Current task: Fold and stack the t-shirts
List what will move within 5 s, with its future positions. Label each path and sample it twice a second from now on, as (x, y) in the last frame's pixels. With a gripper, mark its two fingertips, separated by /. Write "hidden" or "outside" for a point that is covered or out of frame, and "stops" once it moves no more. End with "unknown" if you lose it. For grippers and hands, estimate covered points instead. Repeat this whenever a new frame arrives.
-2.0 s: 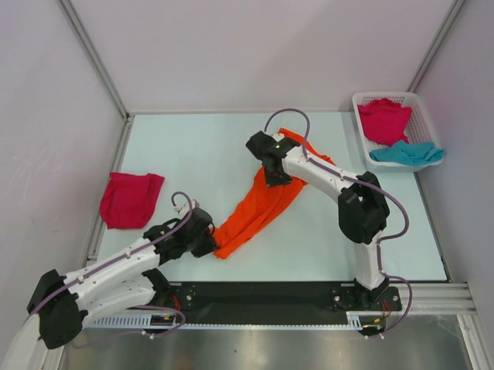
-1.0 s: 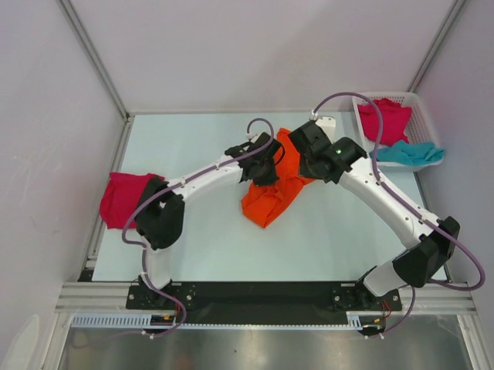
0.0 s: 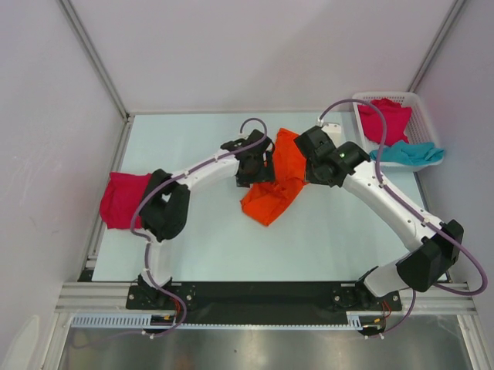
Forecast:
orange t-shirt: (285, 176) (285, 176) (285, 176) (285, 176) (285, 176) (285, 176) (285, 176) (283, 176) (278, 183) (273, 192) (272, 194)
robot's left gripper: (250, 185)/(271, 182) (221, 200)/(243, 194) (224, 209)/(245, 204) (227, 212)/(248, 206) (228, 209)/(248, 203) (233, 204)/(252, 197) (249, 202)/(251, 201) (246, 203)/(246, 203) (241, 209)/(241, 209) (230, 220)/(230, 220) (247, 187)/(248, 187)
robot's right gripper: (314, 177)/(324, 178) (293, 187)/(303, 187) (276, 212)/(285, 213) (267, 221)/(276, 221) (265, 223)/(274, 222) (265, 223)/(272, 223) (269, 222)/(269, 222) (278, 223)/(278, 223) (278, 227)/(278, 227) (266, 249)/(266, 249) (284, 212)/(284, 212)

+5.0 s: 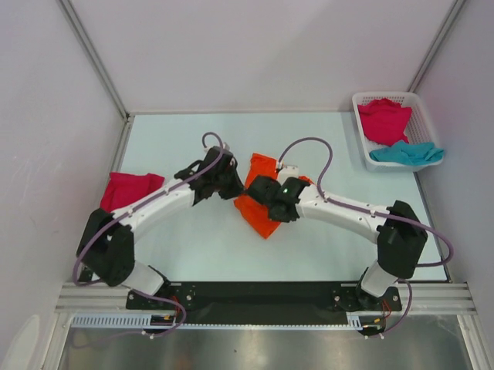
orange t-shirt: (272, 194) (275, 188) (276, 187) (276, 187) (276, 186) (276, 180) (277, 176) stops
robot's left gripper: (245, 191)/(246, 191) (263, 165)/(264, 165) (260, 164)/(267, 161) (239, 165)/(259, 157) (224, 195)/(244, 187) (219, 204)/(239, 196) (219, 208)/(240, 201) stops
robot's right gripper: (283, 215)/(283, 215) (298, 186)/(298, 186) (303, 187)/(309, 187) (297, 178)/(306, 178) (277, 175)/(286, 175) (281, 171)/(288, 170) (281, 169)/(288, 169) (277, 158)/(285, 158) (283, 151)/(290, 151) (283, 144)/(288, 144) (279, 135)/(288, 134)

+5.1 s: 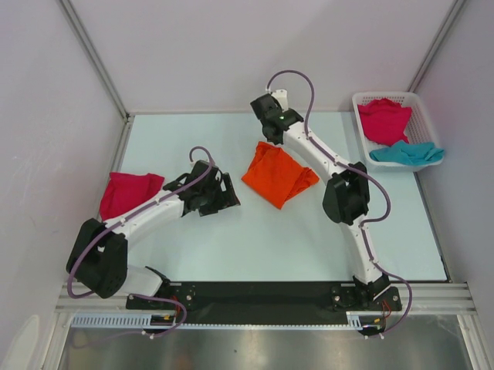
orange t-shirt: (278, 175) (278, 175) (278, 174) (279, 173) (279, 173) (279, 173) (279, 173) (280, 173) (283, 173) (290, 168) (231, 172)
robot's left gripper: (218, 210)/(239, 203) (217, 211)/(238, 204) (216, 213)/(237, 206) (216, 213)/(237, 206) (225, 208)/(246, 199) (244, 200)/(261, 189) (248, 197)/(262, 185) (259, 188)/(267, 173) (265, 184)/(269, 167) (274, 173)/(274, 172) (250, 163)/(250, 163)
robot's right gripper: (279, 137)/(288, 136) (279, 151)/(288, 150) (283, 160)/(290, 159) (290, 149)/(297, 148) (297, 147)/(308, 147) (290, 177)/(303, 177) (287, 181)/(301, 180) (297, 176)/(312, 176) (292, 165)/(307, 166) (287, 159)/(303, 160) (291, 172)/(307, 172)

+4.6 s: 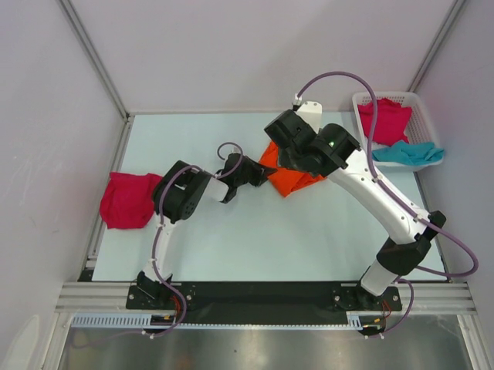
orange t-shirt: (291, 167) (206, 174) (150, 183) (150, 178) (141, 124) (142, 169) (137, 185) (128, 194) (133, 200) (134, 202) (135, 204)
robot's left gripper: (276, 171)/(276, 171) (213, 154)/(213, 154) (151, 169)/(151, 169) (157, 161)/(157, 161) (135, 116)/(135, 116) (128, 165)/(128, 165) (127, 189)/(127, 189) (112, 200)/(112, 200) (116, 212)/(123, 192) (106, 202)/(115, 177) (126, 191)/(134, 168)
robot's right gripper: (286, 159)/(302, 160) (294, 177)/(310, 178) (295, 180)/(311, 180) (287, 182)/(303, 183) (283, 180)/(299, 180) (290, 185)/(306, 185) (294, 188)/(309, 189) (296, 193)/(311, 194) (288, 197)/(303, 197) (286, 196)/(301, 196) (283, 196)/(298, 196)

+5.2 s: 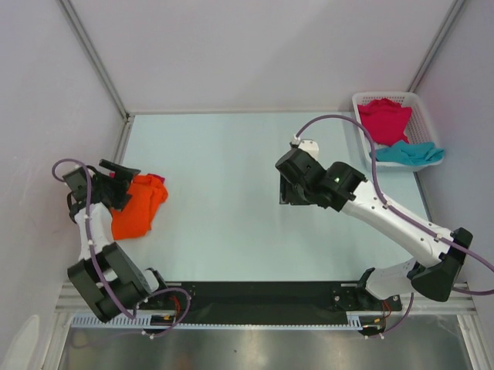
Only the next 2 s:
robot's left gripper: (131, 194)/(138, 171) (129, 188)/(136, 165) (130, 179)/(138, 157) (167, 125)/(189, 115) (193, 176)/(218, 177)
robot's right gripper: (283, 196)/(298, 196) (274, 190)/(288, 190) (266, 188)/(280, 186) (274, 201)/(288, 200) (274, 201)/(290, 201)

